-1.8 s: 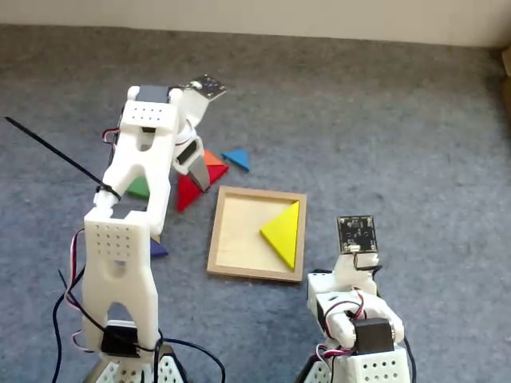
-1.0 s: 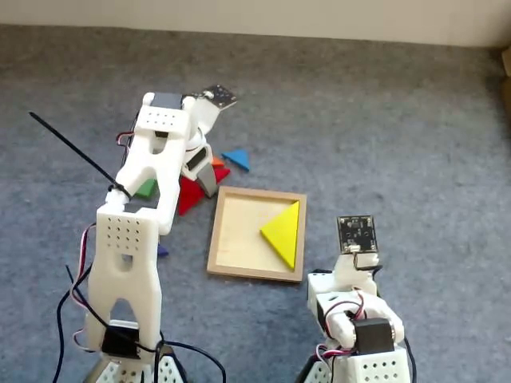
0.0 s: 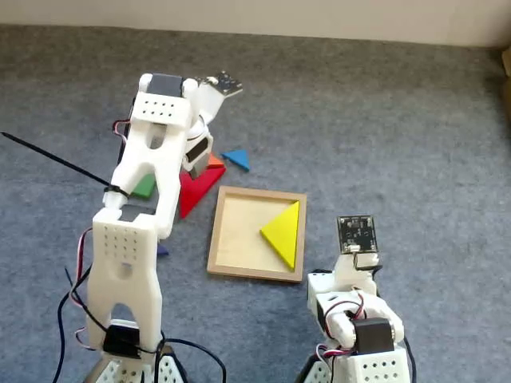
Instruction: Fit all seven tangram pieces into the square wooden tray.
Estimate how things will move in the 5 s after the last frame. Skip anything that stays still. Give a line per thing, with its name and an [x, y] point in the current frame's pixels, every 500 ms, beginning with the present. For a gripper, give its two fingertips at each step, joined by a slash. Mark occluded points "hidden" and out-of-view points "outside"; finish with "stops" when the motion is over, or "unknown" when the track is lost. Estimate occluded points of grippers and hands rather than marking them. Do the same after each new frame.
large red triangle: [196, 184] [195, 185] [195, 185] [196, 187] [201, 186] [208, 184] [209, 187] [211, 191] [211, 191] [222, 196] [232, 204]
left gripper: [182, 168]/[196, 177] [179, 172]/[204, 192] [178, 173]/[204, 195] [181, 172]/[195, 186] [191, 172]/[200, 182] [197, 171]/[206, 179] [188, 170]/[196, 177] [179, 169]/[187, 175] [175, 177]/[184, 181] [197, 190]/[206, 194] [214, 191]/[223, 196]

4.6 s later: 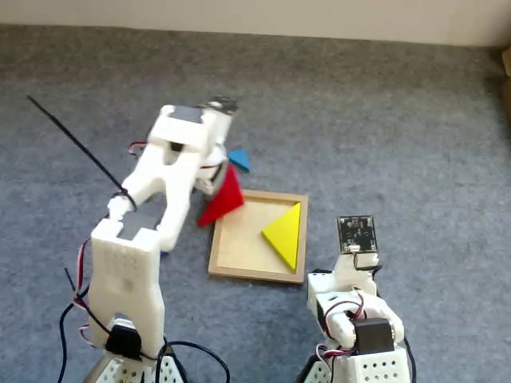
large red triangle: [224, 198] [233, 205] [242, 213] [248, 216] [252, 218] [252, 219] [253, 219] [253, 218] [257, 217] [260, 215] [262, 212]
left gripper: [202, 192]/[211, 197] [217, 191]/[225, 195] [231, 189]/[240, 194] [249, 193]/[259, 198] [270, 200]/[279, 205] [232, 218]/[241, 223] [205, 226]/[214, 231] [208, 217]/[217, 222] [217, 228]/[226, 232] [227, 233]/[235, 238] [222, 226]/[232, 231]

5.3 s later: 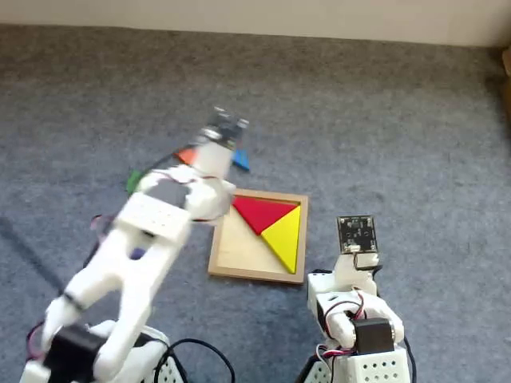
green square: [141, 184] [141, 184] [141, 184] [142, 185] [142, 185] [143, 186] [161, 194] [183, 204] [203, 214] [218, 225] [232, 237]
left gripper: [208, 219]/[217, 223] [164, 202]/[189, 205] [121, 186]/[161, 188] [123, 183]/[161, 185] [127, 187]/[161, 191] [130, 186]/[159, 192] [149, 192]/[176, 201] [172, 199]/[197, 212] [193, 207]/[218, 223] [207, 218]/[232, 235] [221, 230]/[246, 247]

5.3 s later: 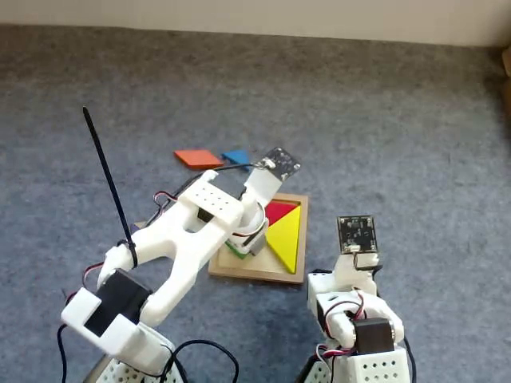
small tan triangle: [150, 229] hidden hidden hidden hidden hidden [150, 229] hidden hidden [155, 220] [156, 219]
purple triangle: [144, 245] hidden hidden hidden hidden hidden [144, 245] [144, 245] [144, 241] [146, 234] [146, 234]
left gripper: [230, 237]/[255, 254] [229, 236]/[250, 249] [227, 235]/[244, 244] [220, 234]/[235, 239] [189, 231]/[211, 233] [158, 228]/[186, 228] [139, 229]/[173, 226] [138, 237]/[177, 231] [137, 237]/[179, 229] [138, 224]/[181, 215] [145, 214]/[189, 205]

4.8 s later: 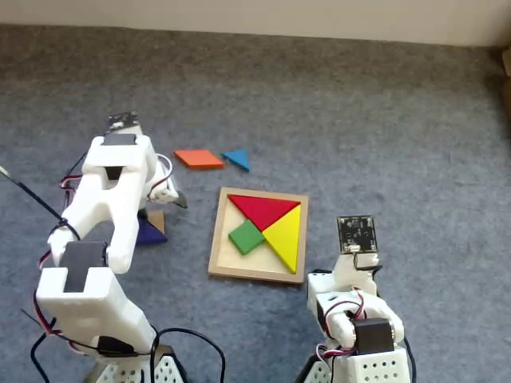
small tan triangle: [156, 219] [157, 219] [157, 220] [159, 215] [159, 214] [158, 215] [155, 211] [175, 207] [207, 212] [232, 217] [233, 218]
left gripper: [143, 215]/[186, 207] [149, 211]/[193, 203] [147, 228]/[190, 219] [148, 219]/[191, 211] [148, 217]/[183, 211] [148, 217]/[172, 214] [145, 214]/[169, 211] [166, 206]/[190, 207] [198, 210]/[218, 218] [223, 214]/[240, 226] [223, 216]/[241, 227]

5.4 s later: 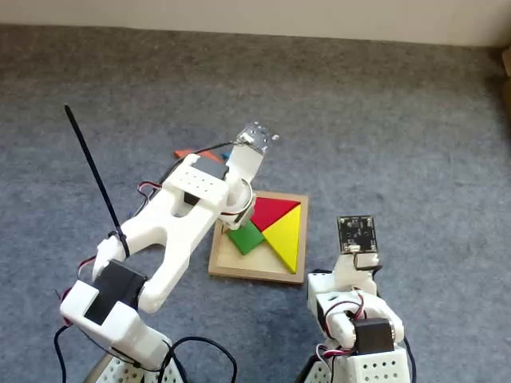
left gripper: [223, 216]/[243, 227] [221, 223]/[236, 232] [217, 224]/[229, 231] [211, 220]/[222, 225] [202, 206]/[215, 211] [193, 183]/[211, 192] [184, 159]/[208, 174] [178, 142]/[205, 161] [181, 149]/[205, 169] [184, 156]/[204, 178] [191, 157]/[205, 177]

